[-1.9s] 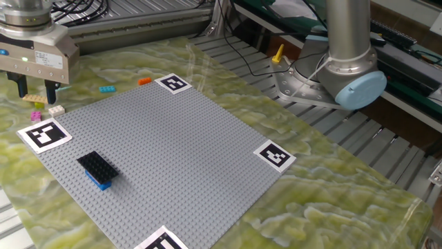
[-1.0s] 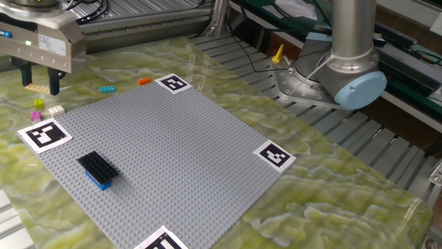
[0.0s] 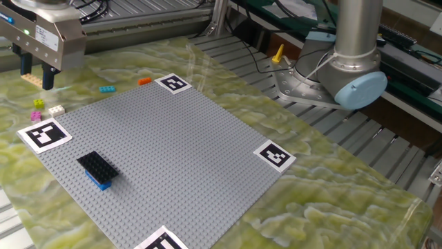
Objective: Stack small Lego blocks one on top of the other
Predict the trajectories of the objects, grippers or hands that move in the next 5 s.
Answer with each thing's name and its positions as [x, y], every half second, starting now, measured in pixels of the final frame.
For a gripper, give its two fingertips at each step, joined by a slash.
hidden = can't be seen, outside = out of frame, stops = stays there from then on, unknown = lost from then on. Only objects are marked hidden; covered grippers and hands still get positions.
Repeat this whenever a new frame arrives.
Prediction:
tan flat Lego plate: [33, 81] [32, 84] [46, 99] [53, 108] [63, 115] [74, 121] [82, 130] [88, 139] [94, 149] [96, 153] [98, 158]
robot gripper: [26, 75]/[48, 89] [24, 79]/[47, 93] [39, 93]/[62, 109] [46, 102]/[69, 118] [55, 108]/[79, 125] [66, 114]/[90, 131] [70, 124]/[99, 138] [73, 135]/[107, 146] [76, 147]/[115, 154] [77, 155]/[114, 154] [79, 163]/[114, 155]

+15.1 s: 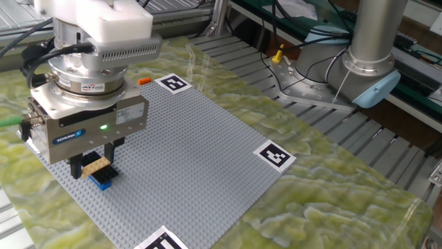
tan flat Lego plate: [95, 167] [95, 167] [95, 165] [93, 159] [94, 156] [95, 151] [78, 129] [39, 99] [13, 116] [12, 121] [12, 121]
robot gripper: [76, 177]/[109, 162] [76, 177]/[109, 162] [76, 177]/[109, 162] [76, 178]/[109, 163] [80, 179]/[109, 165] [82, 175]/[110, 163] [64, 155]/[94, 146] [25, 124]/[57, 119] [3, 105]/[20, 102] [0, 90]/[5, 94] [0, 101]/[6, 105]

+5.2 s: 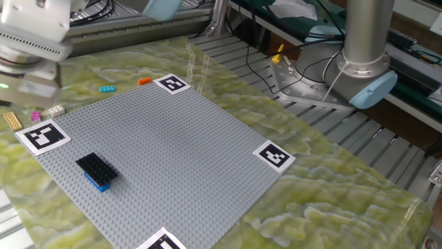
robot gripper: [0, 109]/[7, 112] [3, 108]/[14, 110] [0, 104]/[17, 107] [4, 107]/[22, 109] [7, 110]/[26, 111] [34, 105]/[52, 105] [46, 103]/[70, 99] [48, 102]/[76, 95] [49, 101]/[72, 95] [47, 103]/[64, 99] [47, 105]/[67, 99]

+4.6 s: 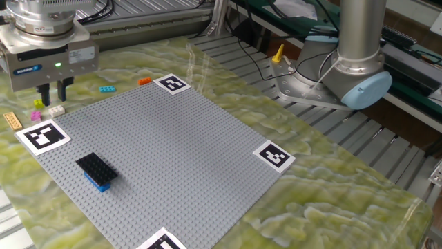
white Lego brick: [57, 111] [57, 111] [57, 111] [57, 111] [57, 111] [57, 111] [57, 111] [56, 111] [55, 112] [52, 111] [47, 108]
robot gripper: [46, 104]/[62, 100] [47, 106]/[68, 99] [49, 106]/[75, 99] [58, 106]/[84, 98] [55, 107]/[79, 98] [46, 107]/[71, 97] [42, 109]/[66, 99] [45, 113]/[67, 104] [48, 113]/[61, 108] [46, 116]/[63, 108] [42, 117]/[65, 108]

